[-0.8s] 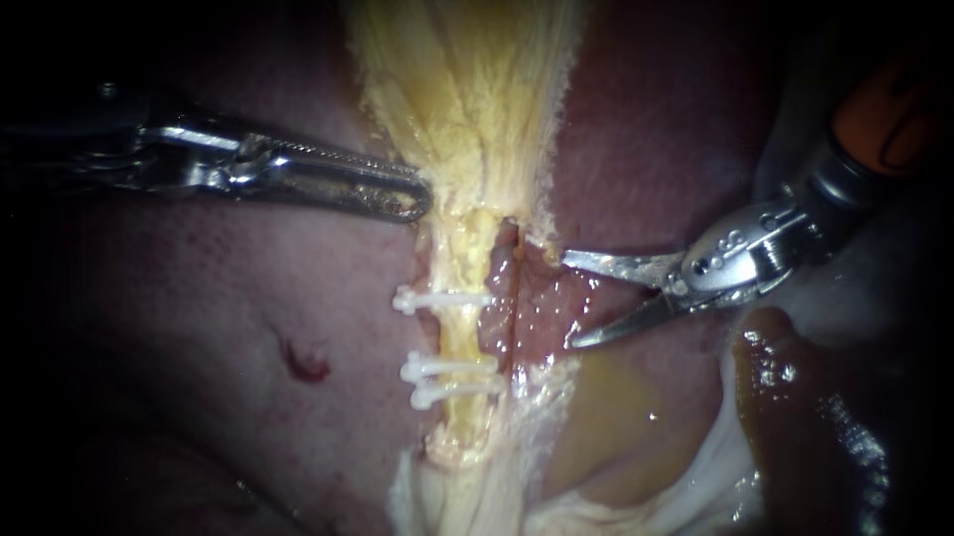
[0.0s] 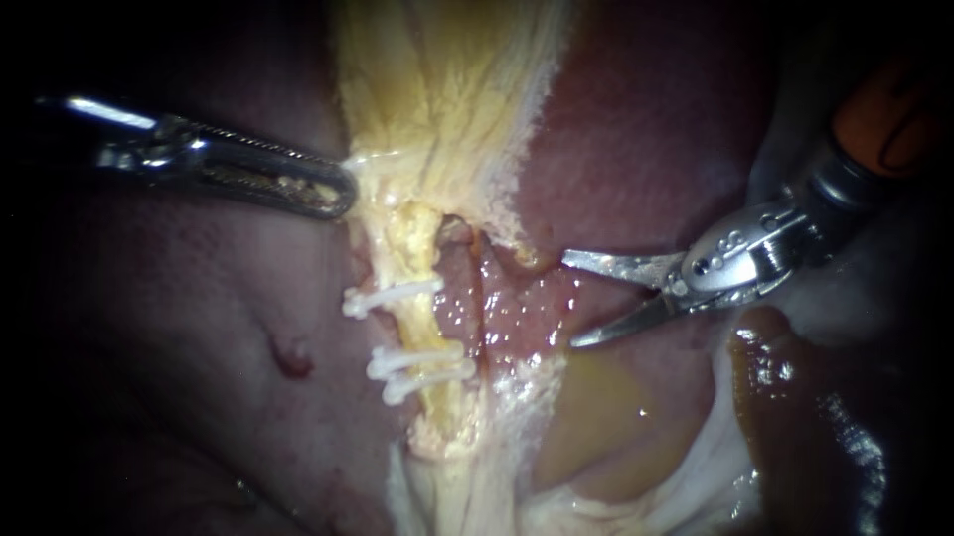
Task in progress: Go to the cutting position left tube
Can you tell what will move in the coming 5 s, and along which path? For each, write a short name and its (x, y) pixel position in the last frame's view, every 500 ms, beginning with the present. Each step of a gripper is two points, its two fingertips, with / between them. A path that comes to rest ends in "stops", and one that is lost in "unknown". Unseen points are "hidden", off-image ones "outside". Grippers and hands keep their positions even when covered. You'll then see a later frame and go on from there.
left gripper: (355, 183)/(352, 198) (355, 188)/(351, 203) (356, 192)/(351, 207) (360, 192)/(357, 207) (362, 193)/(359, 208) (365, 194)/(362, 208) (370, 194)/(366, 208) (376, 193)/(373, 208) (380, 189)/(377, 204) stops
right gripper: (563, 258)/(571, 344) (547, 263)/(553, 351) (521, 272)/(525, 360) (469, 286)/(465, 373) (452, 285)/(452, 364) (434, 289)/(437, 362) (415, 312)/(416, 385) (387, 323)/(386, 395) (363, 323)/(367, 396) (344, 331)/(357, 408) (333, 338)/(351, 418)

